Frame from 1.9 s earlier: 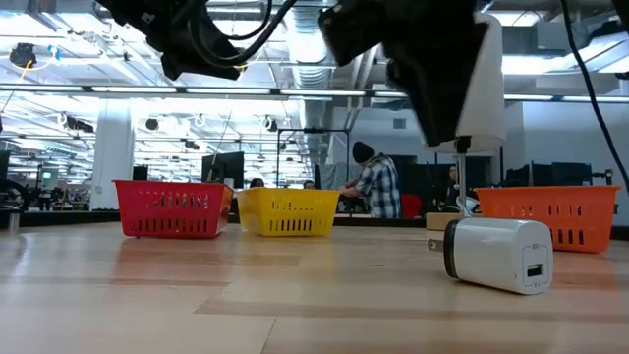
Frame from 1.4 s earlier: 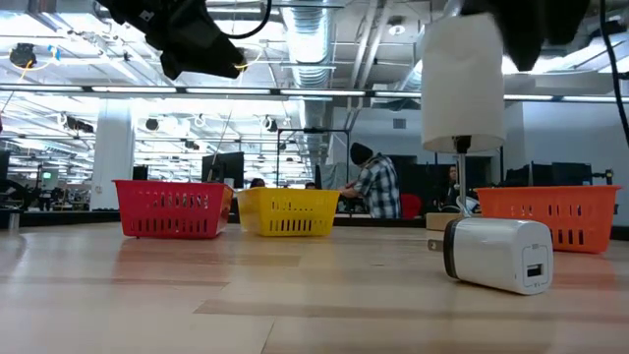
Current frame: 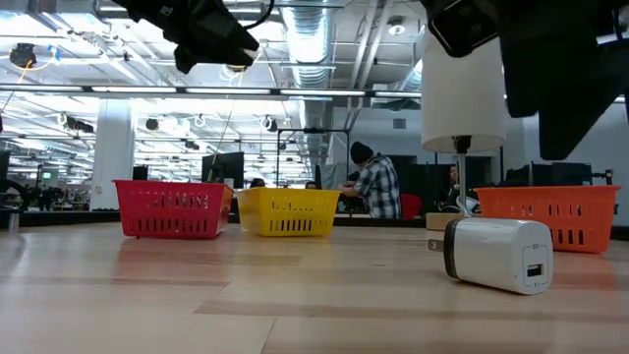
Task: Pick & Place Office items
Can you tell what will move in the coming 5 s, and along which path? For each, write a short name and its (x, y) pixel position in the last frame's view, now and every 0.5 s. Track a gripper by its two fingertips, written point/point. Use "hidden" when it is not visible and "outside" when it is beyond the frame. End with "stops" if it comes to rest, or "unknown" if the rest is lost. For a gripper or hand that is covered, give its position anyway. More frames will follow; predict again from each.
robot's left gripper: (252, 64)/(257, 51) (257, 63)/(262, 51) (260, 57)/(265, 45) (260, 56)/(265, 44) (261, 55)/(266, 43) (262, 53)/(267, 40) (262, 52)/(267, 39) (263, 51)/(268, 37) (263, 49)/(269, 36) (267, 39)/(272, 24) (267, 37)/(273, 22)
robot's right gripper: (525, 116)/(552, 158) (512, 166)/(552, 201) (482, 142)/(522, 171) (550, 140)/(571, 152) (532, 128)/(545, 147) (525, 118)/(540, 139) (499, 78)/(525, 123) (518, 81)/(559, 124) (508, 146)/(547, 174) (491, 181)/(532, 197) (505, 200)/(542, 211)

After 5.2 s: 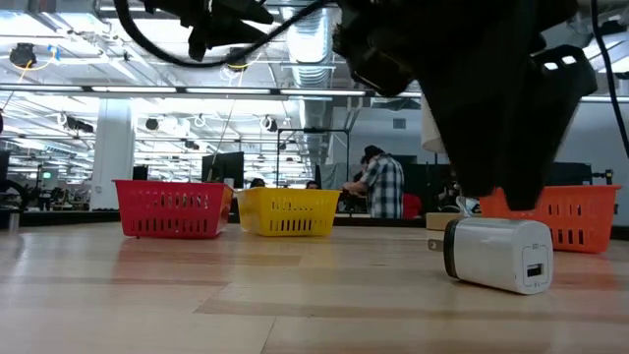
white USB wall charger: (496, 256) (486, 257) (476, 254) (468, 252) (472, 252) (485, 253) (486, 212) (487, 171) (392, 125) (331, 129) (300, 157)
robot's left gripper: (267, 37)/(273, 22) (268, 36)/(273, 21) (268, 35)/(273, 20) (268, 34)/(274, 19) (269, 33)/(274, 17) (269, 32)/(274, 17) (269, 32)/(274, 17) (261, 9)/outside outside outside outside
robot's right gripper: (487, 195)/(526, 209) (479, 232)/(524, 239) (467, 255)/(518, 255) (451, 252)/(509, 252) (437, 271)/(495, 271) (459, 273)/(498, 271) (455, 270)/(482, 268) (474, 199)/(487, 195) (378, 131)/(388, 128) (326, 135)/(336, 135) (285, 164)/(296, 167)

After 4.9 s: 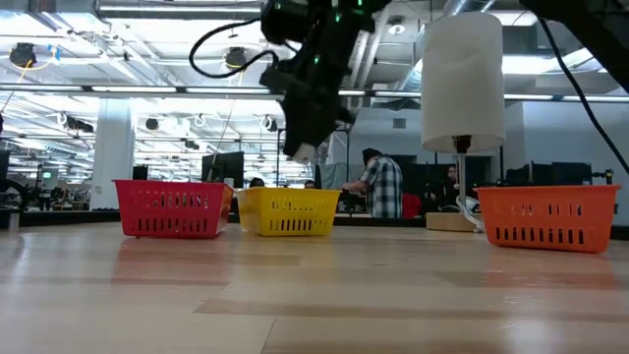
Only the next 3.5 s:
white USB wall charger: (302, 152) (295, 177) hidden hidden hidden hidden hidden hidden
robot's left gripper: outside outside outside outside outside outside (170, 15)/(168, 2) (172, 20)/(170, 7)
robot's right gripper: (292, 156)/(303, 158) (281, 179)/(292, 182) (280, 193)/(297, 197) (262, 140)/(280, 146) (337, 33)/(344, 46) outside outside/(480, 12) (551, 17)/(505, 45)

